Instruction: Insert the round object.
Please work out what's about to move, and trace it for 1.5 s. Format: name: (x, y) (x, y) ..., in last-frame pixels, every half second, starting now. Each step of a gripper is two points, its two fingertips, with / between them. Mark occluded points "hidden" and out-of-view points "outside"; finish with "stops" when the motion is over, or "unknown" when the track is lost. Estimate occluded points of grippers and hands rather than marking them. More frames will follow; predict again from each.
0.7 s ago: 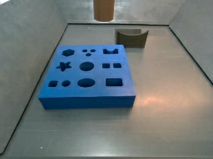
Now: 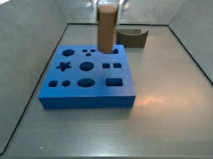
brown cylinder: (107, 29) (92, 45) (86, 50) (86, 56)
robot gripper: (97, 23)/(117, 23) (82, 41)/(101, 41) (75, 45)/(94, 46) (76, 51)/(94, 52)

